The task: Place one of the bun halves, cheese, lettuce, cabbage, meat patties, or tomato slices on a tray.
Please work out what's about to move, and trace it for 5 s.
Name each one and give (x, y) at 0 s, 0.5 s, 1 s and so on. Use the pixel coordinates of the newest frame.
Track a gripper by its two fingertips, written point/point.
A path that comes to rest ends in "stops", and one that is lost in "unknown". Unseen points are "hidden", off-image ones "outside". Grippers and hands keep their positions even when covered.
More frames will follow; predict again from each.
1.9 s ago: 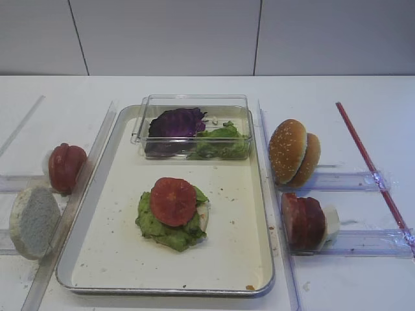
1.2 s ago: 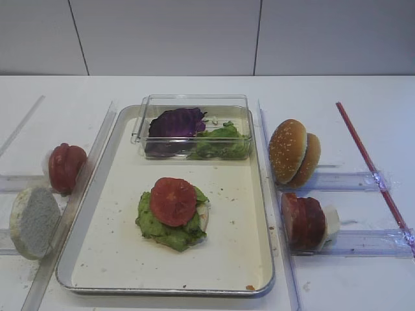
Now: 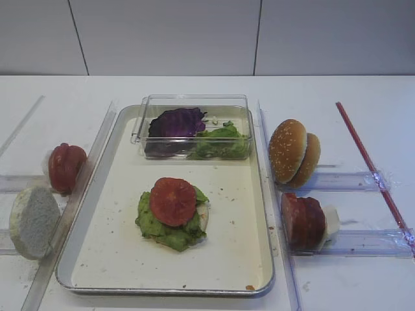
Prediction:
robot's right gripper: outside outside outside outside outside (379, 124)/outside (354, 139)/(392, 140) (329, 156)/(364, 157) (310, 182)/(342, 182) (295, 180)/(325, 181) (285, 191)/(312, 190)

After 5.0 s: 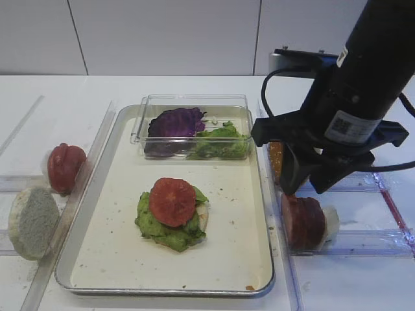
round pink meat slice: (292, 221) (292, 221) (292, 221) (294, 220) (295, 220) (295, 218) (294, 205) (297, 188) (300, 169) (293, 139) (263, 119)
robot's right gripper: (285, 190)/(311, 189) (272, 201)/(295, 201) (274, 206)/(291, 206) (287, 209)/(295, 208) (289, 209)/(297, 208) (287, 207)/(295, 207) (288, 193)/(296, 193) (296, 169)/(304, 169) (293, 154)/(301, 154) (301, 121)/(308, 123) (269, 101)/(274, 104)

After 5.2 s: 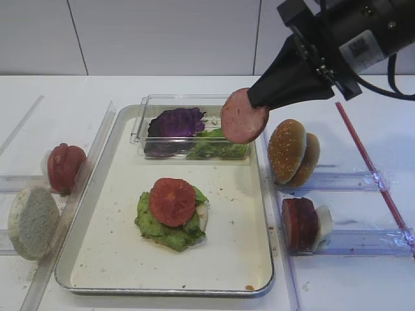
round pink meat slice: (245, 116) (224, 117) (200, 136) (176, 154) (174, 171) (173, 187) (171, 193) (173, 193) (175, 195) (178, 197) (180, 198)
robot's right gripper: (251, 98)/(256, 102) (232, 100)/(236, 104) (202, 113)/(207, 118) (183, 138)/(188, 142) (178, 159)/(182, 162) (179, 172)/(183, 175) (180, 180)/(184, 183) (175, 175)/(184, 183) (171, 171)/(192, 188) (177, 180)/(199, 195) (186, 169)/(210, 180)

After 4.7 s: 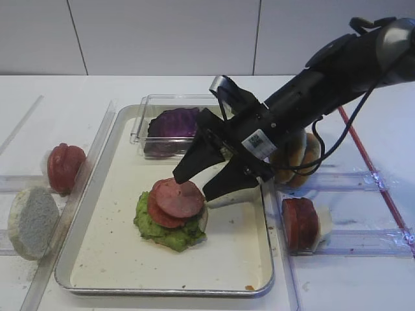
robot's right gripper: (180, 180)/(202, 194) (189, 161)/(214, 172) (197, 133)/(224, 142) (215, 106)/(244, 113) (255, 94)/(287, 95) (341, 69)/(375, 71) (389, 45)/outside outside outside outside outside

